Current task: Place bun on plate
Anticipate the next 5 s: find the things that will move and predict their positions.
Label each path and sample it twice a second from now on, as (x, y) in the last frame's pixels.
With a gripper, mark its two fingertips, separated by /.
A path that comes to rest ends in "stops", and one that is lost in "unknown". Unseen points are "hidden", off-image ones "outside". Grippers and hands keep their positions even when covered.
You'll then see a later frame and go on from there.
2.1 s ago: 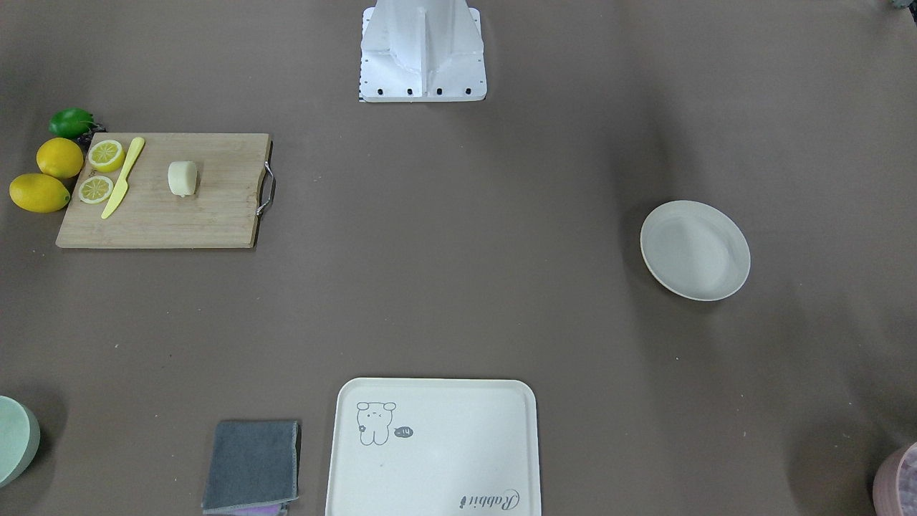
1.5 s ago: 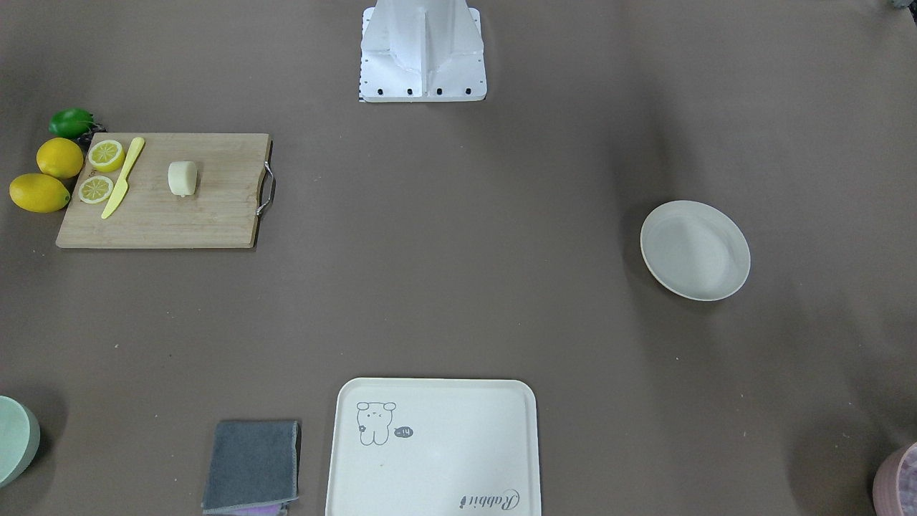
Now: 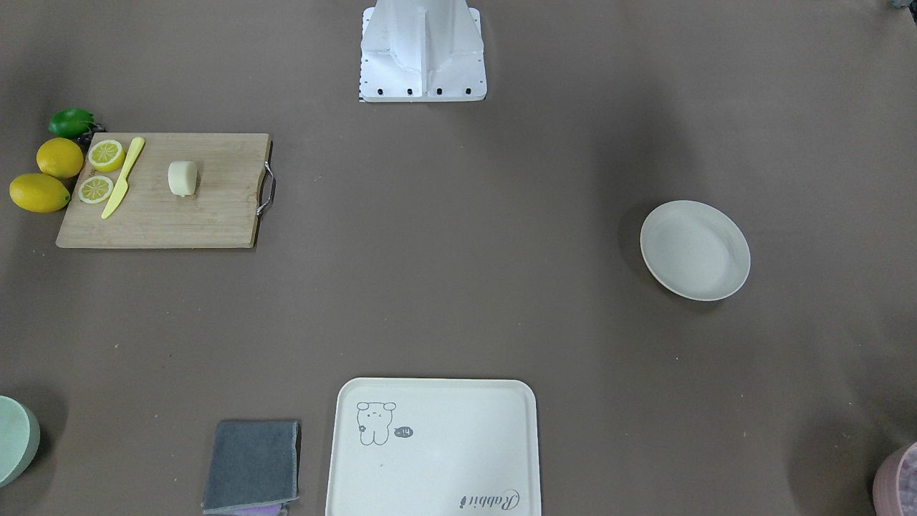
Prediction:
round white plate: (695, 251) (695, 251) (695, 251) (695, 251) (695, 251) (695, 251) (695, 251) (695, 251) (686, 255) (677, 260) (613, 267)
robot's left gripper: outside outside outside outside (900, 235)/(849, 230) (809, 247)/(769, 240) (767, 248)/(730, 240) (758, 252)/(727, 245) (747, 257)/(728, 253) (729, 259)/(728, 258) (679, 267)/(677, 267)

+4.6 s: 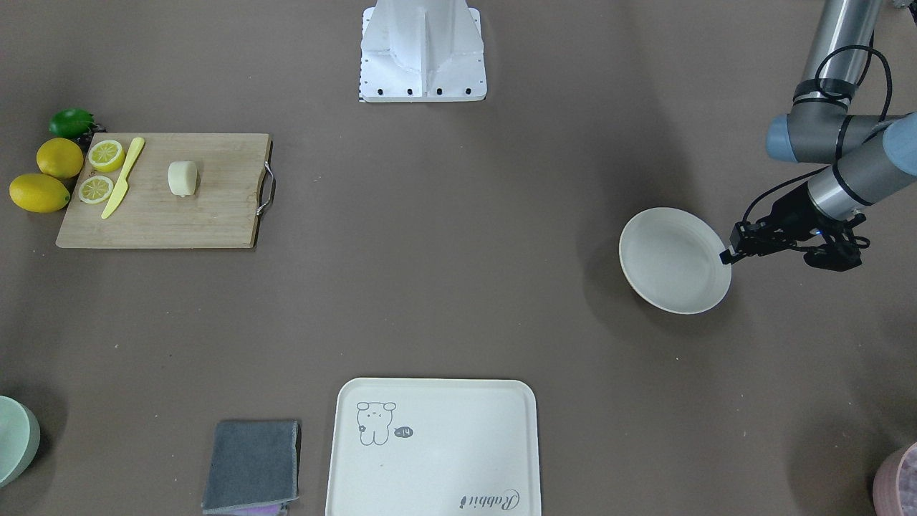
round white plate: (675, 261) (593, 269) (496, 257) (456, 241) (435, 225) (414, 209) stops
robot's left gripper: (724, 261)/(723, 261) (650, 265)/(649, 265) (528, 248)/(527, 248) (469, 223)/(468, 223) (463, 206)/(462, 206) (467, 200)/(465, 200) (480, 192)/(446, 187) (552, 202)/(502, 197) (757, 239)/(695, 234) outside/(846, 224) outside/(854, 223)
robot's right gripper: outside outside outside outside outside outside outside (61, 191)/(0, 193) (157, 188)/(101, 188) (201, 182)/(149, 181) (202, 177)/(152, 178)

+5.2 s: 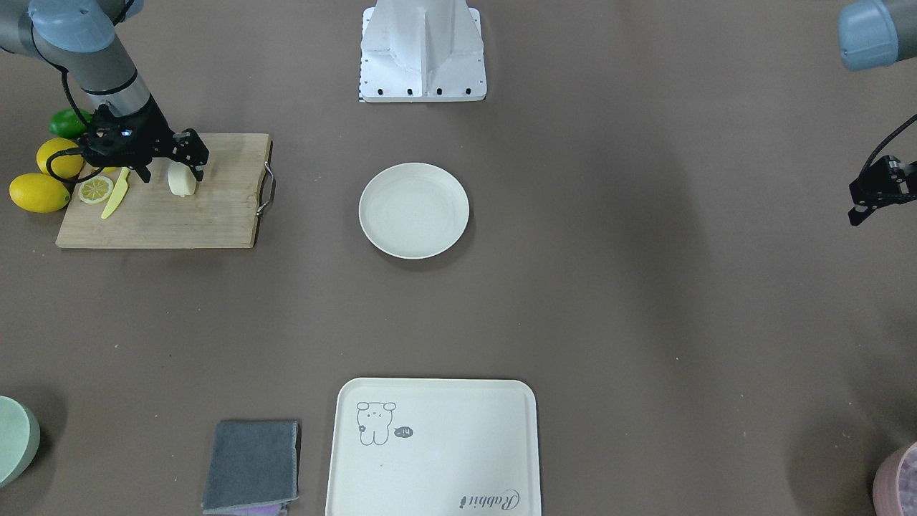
white steamed bun: (182, 178) (181, 178) (197, 178) (250, 179) (304, 180) (373, 188) (419, 196) (432, 201) (445, 207) stops
robot's left gripper: outside/(855, 221) outside/(855, 218) outside/(855, 218) outside/(870, 217) outside outside outside outside outside outside outside
robot's right gripper: (200, 179)/(150, 180) (199, 183)/(161, 184) (195, 182)/(185, 182) (237, 187)/(231, 188) (310, 184)/(305, 183) (403, 195)/(399, 195) (422, 203)/(407, 202) (442, 199)/(395, 197) (444, 196)/(395, 195) (402, 222)/(347, 223) (232, 267)/(165, 275)

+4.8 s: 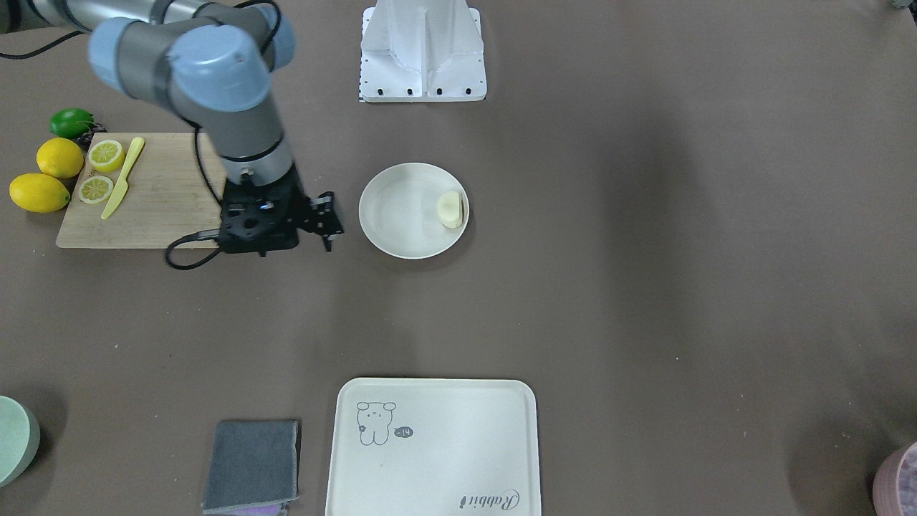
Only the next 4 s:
robot's right gripper: (327, 247)/(267, 252) (96, 273)/(19, 287) outside outside outside outside outside stops

